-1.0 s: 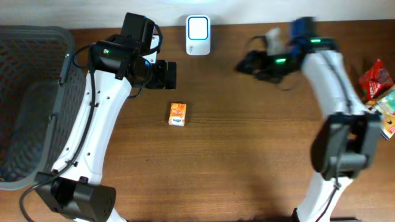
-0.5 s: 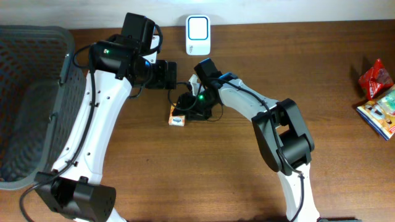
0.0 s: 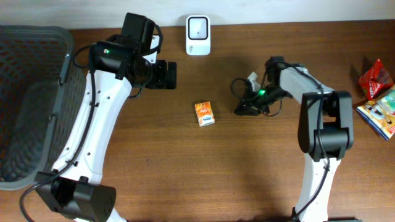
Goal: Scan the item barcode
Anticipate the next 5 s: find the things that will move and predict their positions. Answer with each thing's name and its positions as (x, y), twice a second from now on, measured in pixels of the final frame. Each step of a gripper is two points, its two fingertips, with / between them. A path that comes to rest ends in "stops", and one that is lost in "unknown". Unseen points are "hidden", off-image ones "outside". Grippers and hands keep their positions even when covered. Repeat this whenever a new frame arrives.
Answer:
small orange and white tissue pack: (204, 114) (207, 111) (222, 88) (209, 80) hidden hidden (381, 92) stops
robot's right gripper: (234, 112)/(236, 113) (205, 111)/(213, 111) (229, 85)/(229, 85) (213, 79)/(213, 79) (204, 12)/(204, 12) (277, 16)/(277, 16) (384, 78)/outside (334, 82)/(376, 98) (302, 144)/(340, 153) (282, 134)/(314, 134) (280, 133)/(310, 132)

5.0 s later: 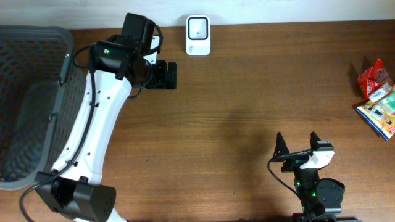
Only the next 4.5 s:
robot's left gripper: (139, 78)/(173, 78) (139, 78)/(173, 78) (139, 78)/(173, 78) (135, 89)/(169, 90) (115, 138)/(150, 145) (96, 137)/(132, 137) (89, 143)/(123, 139) stops

